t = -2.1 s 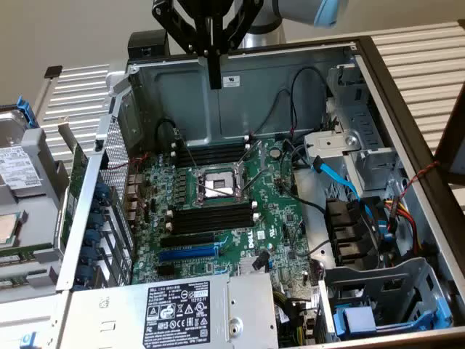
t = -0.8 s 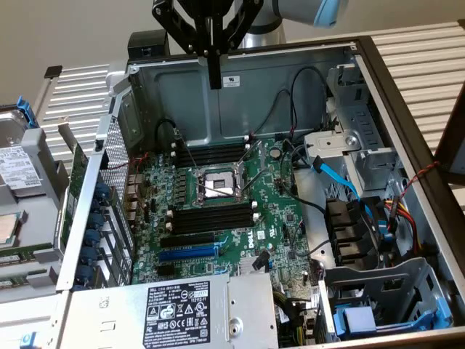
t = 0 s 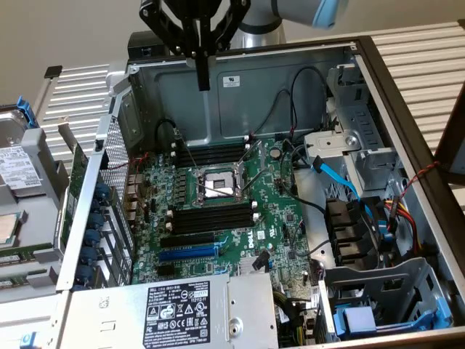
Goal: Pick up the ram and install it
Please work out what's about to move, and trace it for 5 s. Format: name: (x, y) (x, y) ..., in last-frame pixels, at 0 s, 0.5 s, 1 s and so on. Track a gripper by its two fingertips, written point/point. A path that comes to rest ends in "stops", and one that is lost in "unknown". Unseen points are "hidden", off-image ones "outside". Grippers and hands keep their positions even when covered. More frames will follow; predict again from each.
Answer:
black robot gripper: (202, 90)/(207, 90) (185, 92)/(190, 92) (168, 95)/(173, 94) (150, 97)/(155, 97) (133, 100)/(138, 99) (116, 103)/(121, 102) (97, 105)/(103, 105) (79, 109)/(85, 108) (62, 113)/(68, 112) (43, 118)/(48, 117) (31, 121)/(37, 121)

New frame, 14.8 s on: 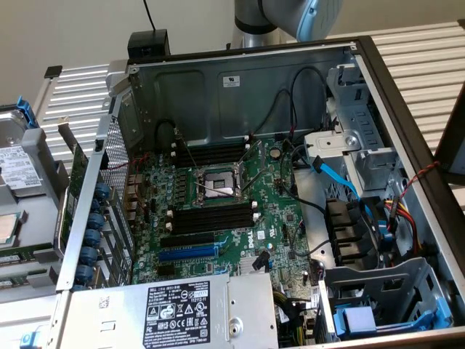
black robot gripper: outside outside outside (0, 257)/(4, 257) (1, 260)/(6, 259) (2, 262)/(7, 262) stops

